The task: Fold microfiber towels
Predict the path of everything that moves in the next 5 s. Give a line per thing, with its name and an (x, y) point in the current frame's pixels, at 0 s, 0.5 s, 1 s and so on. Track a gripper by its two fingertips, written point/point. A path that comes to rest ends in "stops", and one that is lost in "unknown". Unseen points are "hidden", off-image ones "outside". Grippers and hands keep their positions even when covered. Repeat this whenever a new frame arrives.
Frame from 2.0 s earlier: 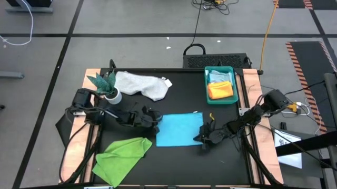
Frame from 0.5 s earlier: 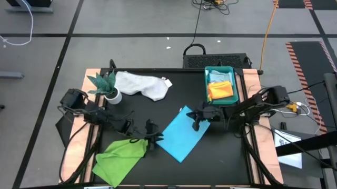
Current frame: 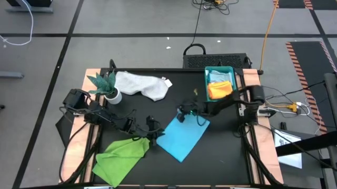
blue microfiber towel: (183, 133) (182, 133) (180, 132) (178, 133) (178, 134) (177, 139) stops
left gripper: (165, 134)/(164, 134) (166, 135)/(165, 136) (167, 134)/(167, 138) (167, 129)/(168, 133) (170, 123)/(171, 126) (170, 129)/(170, 133) (170, 128)/(171, 132) (171, 128)/(172, 131) (172, 130)/(172, 132) (172, 131)/(172, 132) (170, 133)/(170, 134)
right gripper: (177, 109)/(178, 107) (174, 110)/(175, 108) (176, 109)/(177, 108) (174, 121)/(174, 119) (188, 129)/(187, 126) (194, 129)/(192, 120) (195, 126)/(193, 123) (192, 125)/(191, 123) (191, 124)/(191, 123) (191, 124)/(191, 123) (189, 127)/(189, 126)

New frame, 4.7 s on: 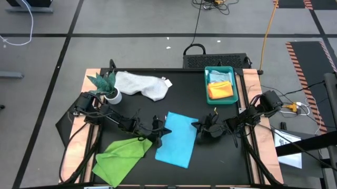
blue microfiber towel: (177, 140) (177, 140) (177, 140) (174, 137) (172, 135) (171, 140) (175, 132) (173, 131) (173, 137) (173, 138) (175, 139)
left gripper: (172, 131)/(172, 132) (169, 134)/(169, 135) (166, 137)/(166, 138) (165, 138)/(165, 139) (164, 139)/(164, 140) (163, 143)/(163, 144) (163, 142)/(163, 143) (163, 142)/(163, 143) (165, 141)/(165, 142) (167, 137)/(167, 138) (171, 139)/(171, 140)
right gripper: (191, 124)/(191, 123) (187, 129)/(187, 128) (183, 133)/(183, 132) (180, 133)/(180, 132) (177, 132)/(177, 131) (177, 137)/(177, 136) (180, 135)/(180, 134) (178, 129)/(178, 128) (179, 135)/(179, 134) (185, 144)/(185, 143) (186, 149)/(186, 148)

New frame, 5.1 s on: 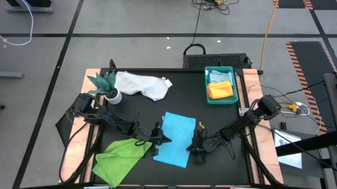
left gripper: (172, 140)/(172, 141) (172, 136)/(172, 138) (171, 137)/(171, 138) (171, 136)/(171, 138) (169, 131)/(169, 132) (168, 131)/(168, 132) (170, 132)/(170, 133) (169, 131)/(169, 132) (169, 133)/(169, 134) (167, 147)/(167, 148) (155, 163)/(155, 166)
right gripper: (186, 150)/(186, 149) (186, 150)/(186, 149) (186, 153)/(186, 152) (184, 151)/(184, 150) (182, 165)/(182, 164) (184, 171)/(184, 170) (183, 137)/(183, 136) (182, 139)/(182, 138) (182, 142)/(182, 141) (183, 154)/(182, 152) (182, 157)/(181, 153)

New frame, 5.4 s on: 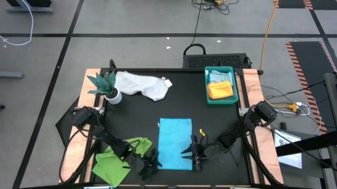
left gripper: (161, 164)/(162, 166) (164, 162)/(162, 165) (166, 161)/(165, 162) (167, 158)/(166, 159) (168, 156)/(167, 157) (168, 155)/(167, 156) (167, 156)/(166, 157) (166, 157)/(165, 158) (165, 159)/(164, 160) (163, 163)/(162, 165) (163, 164)/(162, 166)
right gripper: (181, 157)/(181, 153) (185, 163)/(184, 159) (186, 169)/(185, 163) (189, 172)/(186, 163) (189, 170)/(186, 162) (189, 170)/(186, 163) (190, 170)/(188, 165) (191, 170)/(189, 167) (191, 169)/(191, 167) (192, 163)/(191, 161) (193, 164)/(192, 162)

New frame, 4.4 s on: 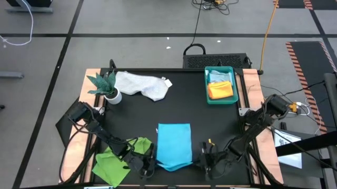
left gripper: (163, 163)/(162, 164) (163, 164)/(162, 165) (161, 167)/(160, 168) (160, 160)/(159, 161) (162, 144)/(161, 146) (164, 143)/(163, 145) (167, 143)/(166, 144) (167, 141)/(166, 143) (165, 146)/(164, 148) (160, 146)/(159, 148) (159, 137)/(159, 139)
right gripper: (192, 163)/(191, 161) (193, 164)/(191, 162) (192, 167)/(191, 165) (188, 161)/(187, 159) (184, 146)/(184, 145) (185, 149)/(185, 148) (186, 152)/(186, 150) (186, 153)/(186, 152) (186, 154)/(186, 152) (185, 149)/(185, 148) (186, 140)/(186, 138)

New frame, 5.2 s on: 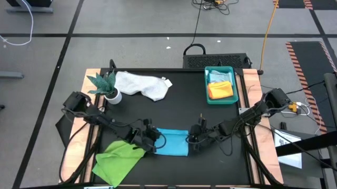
blue microfiber towel: (171, 142) (171, 142) (171, 142) (171, 142) (172, 142) (174, 141) (175, 141) (176, 142) (177, 142) (179, 141) (181, 141)
left gripper: (161, 133)/(160, 134) (160, 134)/(159, 135) (160, 133)/(159, 135) (160, 133)/(160, 135) (162, 133)/(162, 136) (165, 135)/(164, 137) (166, 136)/(165, 138) (167, 136)/(166, 139) (168, 136)/(166, 140) (167, 141)/(166, 144) (169, 138)/(167, 142)

